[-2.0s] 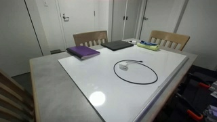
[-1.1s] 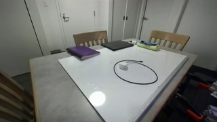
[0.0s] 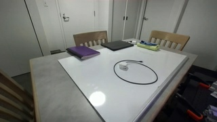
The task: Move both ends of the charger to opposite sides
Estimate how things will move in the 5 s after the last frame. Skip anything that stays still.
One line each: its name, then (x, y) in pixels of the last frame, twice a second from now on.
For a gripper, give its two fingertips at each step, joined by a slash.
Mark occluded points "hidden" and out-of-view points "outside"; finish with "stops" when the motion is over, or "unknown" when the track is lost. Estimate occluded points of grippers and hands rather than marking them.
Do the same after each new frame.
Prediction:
gripper: outside (132, 9)/(119, 6) (127, 22)/(112, 21) (124, 33)/(110, 32) (125, 39)/(111, 38) (126, 44)/(112, 43) (127, 49)/(113, 47) (129, 53)/(115, 51) (128, 54)/(114, 52) (131, 57)/(116, 55) (131, 62)/(117, 61)

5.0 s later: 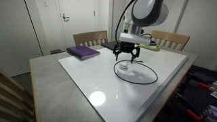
white charger with black cable: (134, 71) (134, 71) (133, 70) (134, 70) (134, 69) (135, 68) (137, 67) (139, 67) (142, 67) (144, 67) (145, 68)
gripper: (131, 62)/(117, 61) (129, 65)/(117, 63) (127, 65)/(119, 64) (130, 61)/(123, 59) (130, 60)/(122, 58) (135, 56)/(128, 54) (142, 54)/(136, 52) (143, 55)/(138, 52) (151, 55)/(147, 51) (158, 56)/(156, 52) (159, 57)/(158, 54)

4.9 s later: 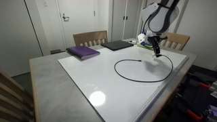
gripper: (158, 56)/(156, 53) (161, 58)/(162, 55) (161, 57)/(165, 54) (163, 58)/(168, 56) (162, 57)/(169, 55) (164, 53)/(171, 48) (161, 49)/(164, 45) (157, 49)/(157, 46) (158, 53)/(156, 50) (156, 53)/(154, 51) (151, 56)/(150, 53)

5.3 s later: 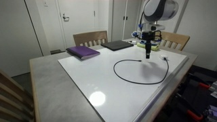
gripper: (148, 58)/(147, 55) (144, 61)/(144, 57) (140, 62)/(141, 58) (140, 64)/(141, 59) (140, 63)/(140, 59) (140, 61)/(140, 61) (141, 62)/(141, 61) (143, 61)/(143, 61) (138, 60)/(138, 60) (129, 57)/(129, 56) (127, 56)/(126, 55)

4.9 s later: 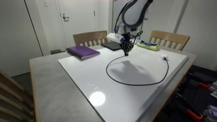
white charger with black cable: (139, 70) (138, 71) (136, 72) (135, 73) stops
gripper: (127, 56)/(126, 55) (123, 55)/(122, 55) (113, 52)/(112, 52) (107, 53)/(105, 53) (105, 53)/(104, 53) (90, 54)/(89, 54) (95, 51)/(90, 52) (110, 51)/(99, 53) (110, 55)/(99, 54) (110, 57)/(100, 56) (112, 60)/(101, 58)

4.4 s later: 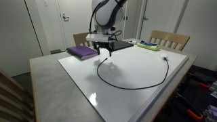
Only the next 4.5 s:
white charger with black cable: (135, 74) (135, 74) (135, 74) (134, 74) (133, 74) (130, 74) (127, 75) (122, 77) (116, 79) (114, 80)
gripper: (110, 56)/(99, 55) (111, 59)/(101, 58) (110, 61)/(101, 59) (106, 60)/(103, 60) (102, 59)/(101, 59) (89, 57)/(88, 57) (87, 57)/(86, 57) (71, 61)/(70, 61) (57, 72)/(55, 72) (59, 65)/(53, 68)

